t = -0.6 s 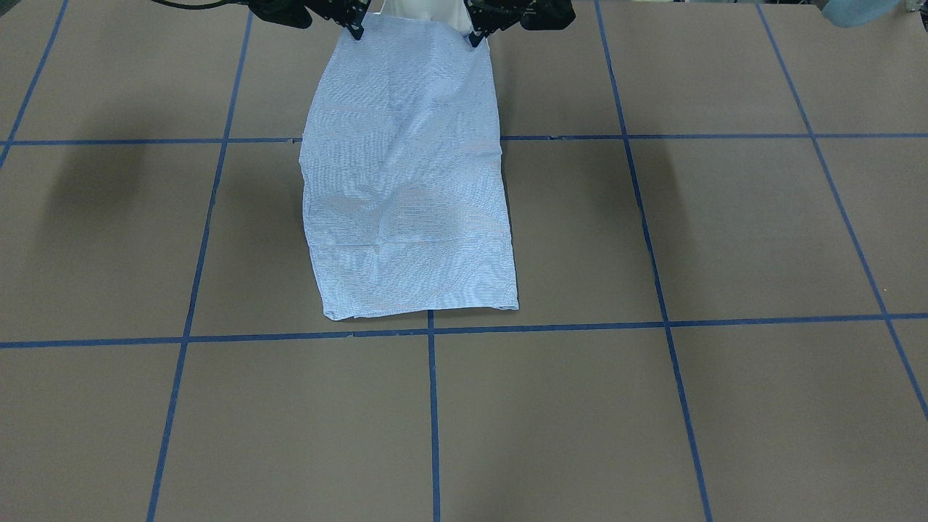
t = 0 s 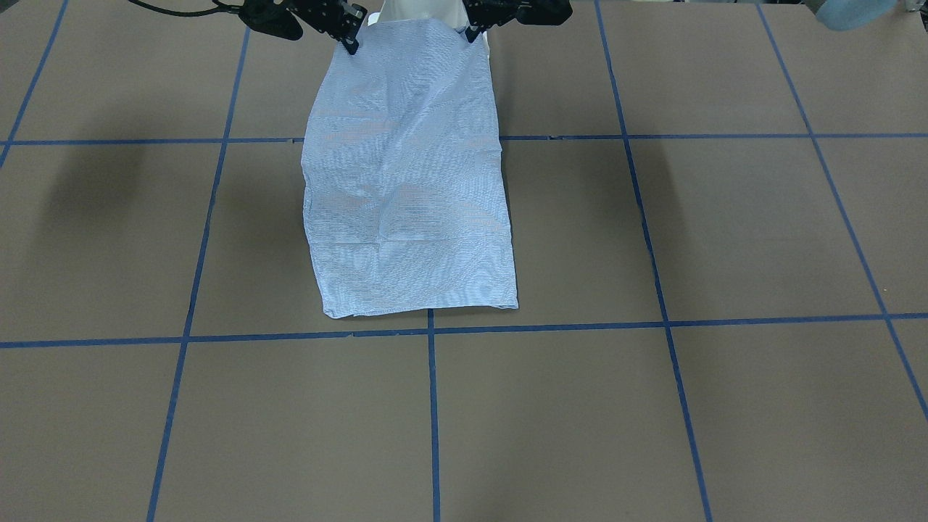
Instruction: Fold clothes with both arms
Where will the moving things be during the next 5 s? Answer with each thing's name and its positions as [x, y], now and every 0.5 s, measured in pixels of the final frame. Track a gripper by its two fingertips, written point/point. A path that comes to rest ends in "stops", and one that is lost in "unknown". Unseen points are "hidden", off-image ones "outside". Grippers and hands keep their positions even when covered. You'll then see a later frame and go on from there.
light blue striped garment: [407, 177] [407, 200] [406, 224] [408, 241] [414, 250] [412, 255] stops
robot's left gripper: [470, 41]/[469, 41] [472, 94]/[471, 94] [481, 152]/[480, 152] [481, 182]/[481, 182] [494, 214]/[493, 214] [489, 245]/[488, 245] [500, 263]/[493, 264] [546, 272]/[505, 279] [596, 279]/[551, 281] [721, 311]/[668, 308] [896, 311]/[831, 299]
robot's right gripper: [355, 52]/[353, 52] [356, 102]/[355, 102] [333, 167]/[332, 166] [339, 203]/[337, 202] [356, 252]/[354, 252] [360, 286]/[358, 285] [367, 295]/[348, 286] [384, 295]/[335, 276] [375, 286]/[323, 276] [236, 313]/[174, 312] [52, 294]/outside

